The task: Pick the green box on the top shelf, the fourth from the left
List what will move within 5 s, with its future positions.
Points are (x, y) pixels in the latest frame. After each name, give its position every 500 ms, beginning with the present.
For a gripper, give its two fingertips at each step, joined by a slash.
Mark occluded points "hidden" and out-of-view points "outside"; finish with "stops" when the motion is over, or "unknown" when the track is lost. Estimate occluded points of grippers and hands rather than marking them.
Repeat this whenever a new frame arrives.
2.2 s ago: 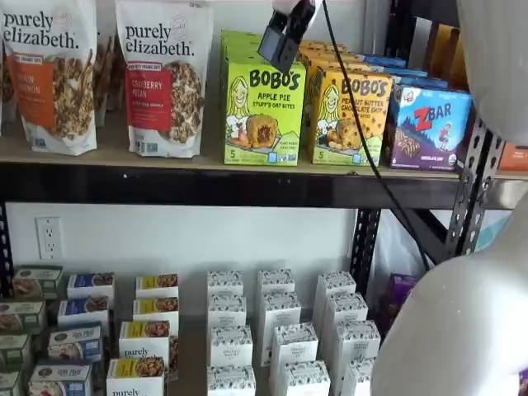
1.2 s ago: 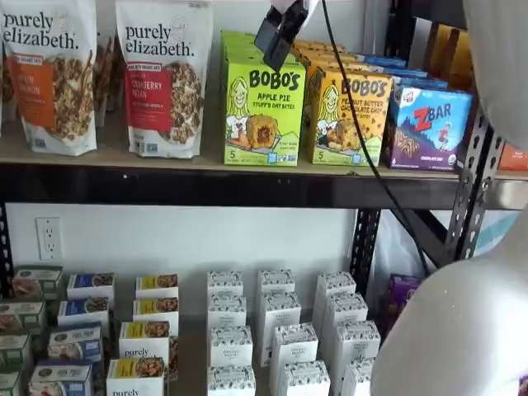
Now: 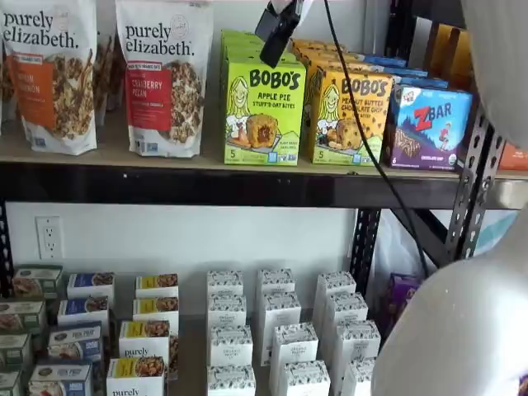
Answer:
white gripper with black fingers: (267, 64)/(262, 38) (275, 66)/(268, 41) (277, 73)/(271, 47) (280, 83)/(271, 59) (276, 91)/(269, 64) (270, 95)/(265, 67) (267, 97)/(262, 70) (265, 97)/(262, 71) stops

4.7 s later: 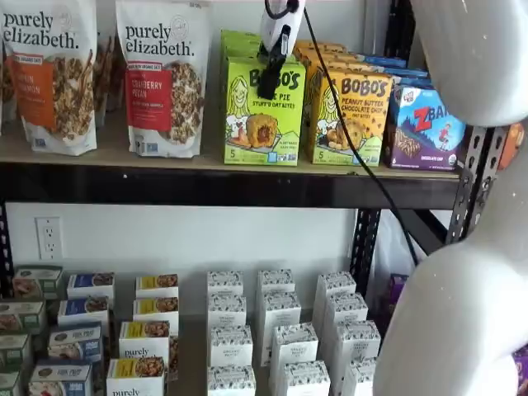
green Bobo's apple pie box: (263, 112) (263, 111) (262, 109) (261, 108) (262, 107) (263, 106) (271, 105) (286, 104) (301, 107) (312, 113) (318, 120)
white gripper with black fingers: (266, 97)/(262, 72) (265, 97)/(262, 76) (263, 96)/(262, 80) (263, 95)/(261, 81) (263, 94)/(262, 80) (264, 93)/(263, 79) (272, 90)/(270, 76) (286, 88)/(283, 75) (302, 91)/(297, 78) (313, 97)/(308, 84) (320, 104)/(315, 90)

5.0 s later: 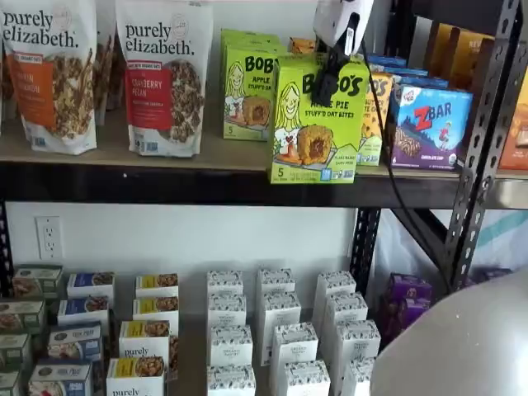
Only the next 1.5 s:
green Bobo's apple pie box: (318, 120) (318, 125) (325, 130) (332, 136)
white gripper with black fingers: (320, 104)/(315, 90) (323, 110)/(317, 96) (330, 115)/(324, 101) (336, 120)/(330, 106)

